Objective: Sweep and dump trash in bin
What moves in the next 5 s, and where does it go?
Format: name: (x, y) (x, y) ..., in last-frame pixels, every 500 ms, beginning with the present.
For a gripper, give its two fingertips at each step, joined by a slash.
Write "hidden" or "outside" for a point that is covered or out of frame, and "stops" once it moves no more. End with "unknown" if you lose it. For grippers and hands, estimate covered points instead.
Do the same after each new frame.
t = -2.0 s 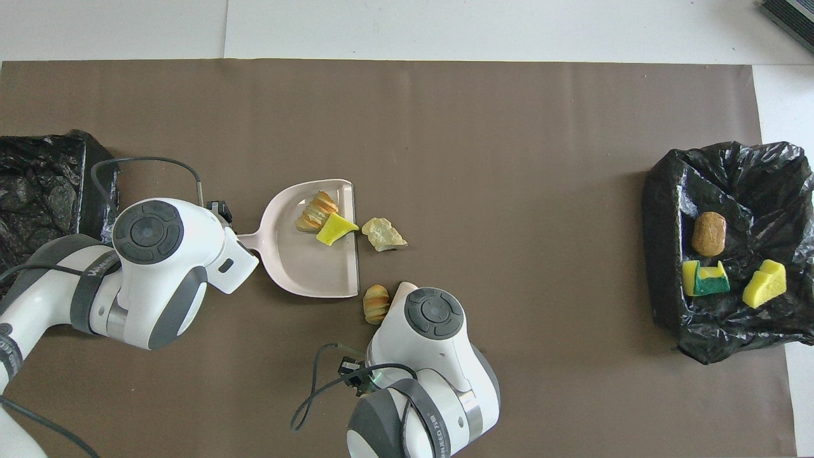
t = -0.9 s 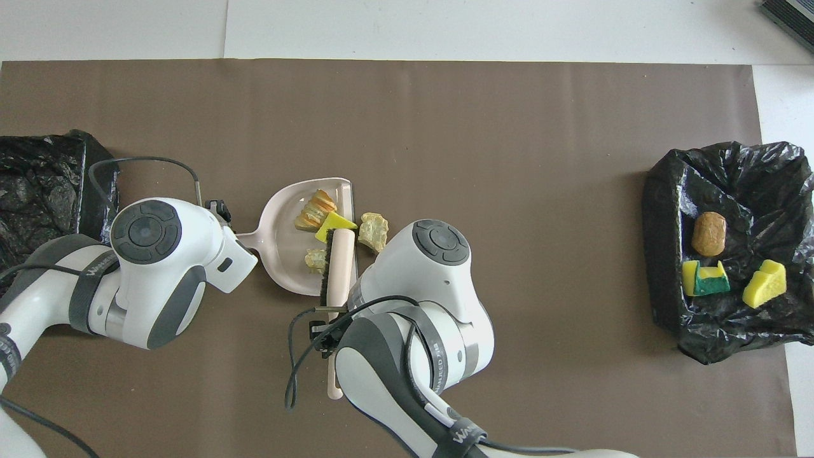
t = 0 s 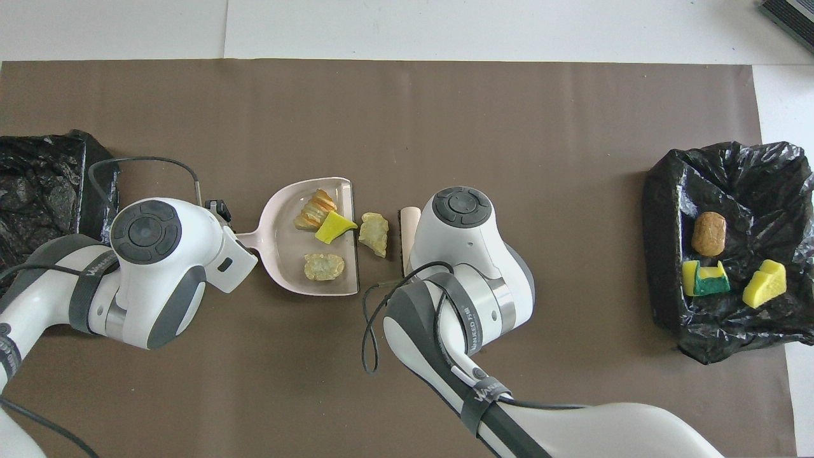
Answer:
pale pink dustpan: (293, 237) (291, 237) (291, 237) (274, 227) (230, 211) (122, 190) (10, 182) (0, 184) hidden hidden hidden
beige hand brush: (413, 288) (342, 306) (357, 318) hidden (422, 387) stops
striped croissant piece: (315, 210) (300, 205) (301, 206) (285, 196) (239, 179) (125, 156) (3, 145) hidden hidden hidden (12, 198)
yellow sponge wedge: (334, 226) (303, 225) (285, 244) (268, 235) (219, 220) (135, 205) hidden hidden hidden hidden hidden
pale bread chunk: (374, 234) (323, 244) (314, 241) (298, 231) (252, 215) (141, 195) (22, 191) hidden hidden hidden hidden
rounded croissant piece: (323, 267) (307, 273) (300, 269) (284, 259) (238, 244) (130, 229) (17, 230) hidden hidden hidden (40, 218)
robot's left gripper: (230, 248)/(229, 233) (230, 248)/(229, 232) (230, 247)/(229, 232) (223, 243)/(221, 228) (164, 223)/(162, 206) (30, 218)/(24, 200) outside outside outside outside outside
robot's right gripper: (422, 320)/(409, 321) (345, 342)/(332, 342) (367, 354)/(354, 356) (403, 388)/(389, 388) (434, 439)/(420, 440) (438, 427)/(424, 428) (455, 357)/(404, 360) (524, 268)/(466, 272) (637, 247)/(570, 256) (768, 255)/(689, 257) (786, 260)/(710, 265)

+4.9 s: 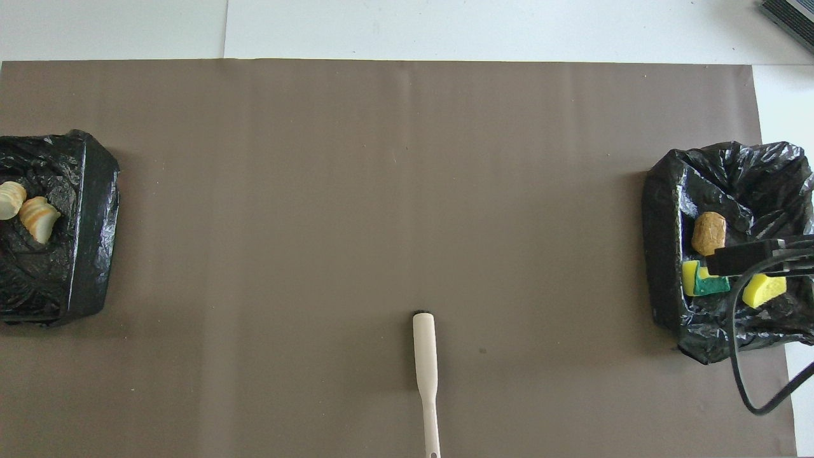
pale pink dustpan: hidden hidden (3, 187) (84, 168) (203, 142) (333, 138) (381, 137) (398, 155) (408, 170) stops
striped croissant piece: (8, 200) (38, 188) (56, 181) (56, 181) hidden (56, 181) (56, 181) (56, 181) (56, 181) (56, 181) hidden
robot's left gripper: outside outside outside outside (144, 200)/(130, 185) (303, 203)/(287, 196) (375, 197)/(358, 194) (415, 219)/(400, 220) (426, 217)/(409, 219) (430, 204)/(385, 208) (328, 172)/(273, 159)

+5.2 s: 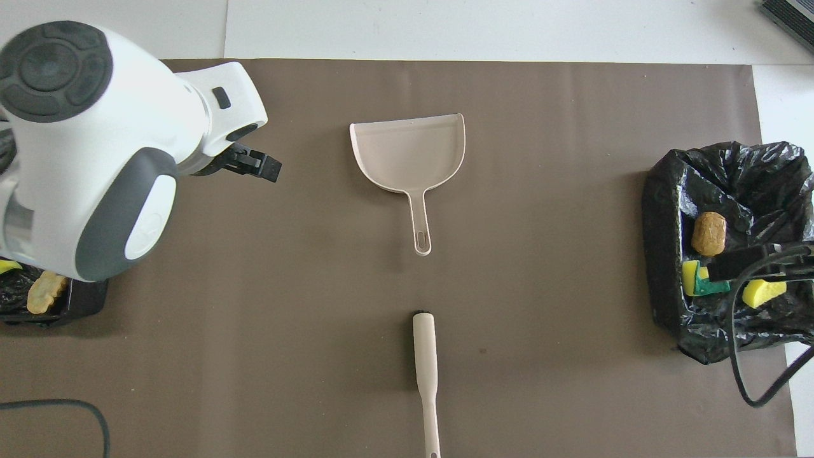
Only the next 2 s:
robot's left gripper: (262, 169)/(202, 149) (153, 180)/(82, 156) (95, 205)/(17, 181) (80, 231)/(0, 209) (66, 229)/outside

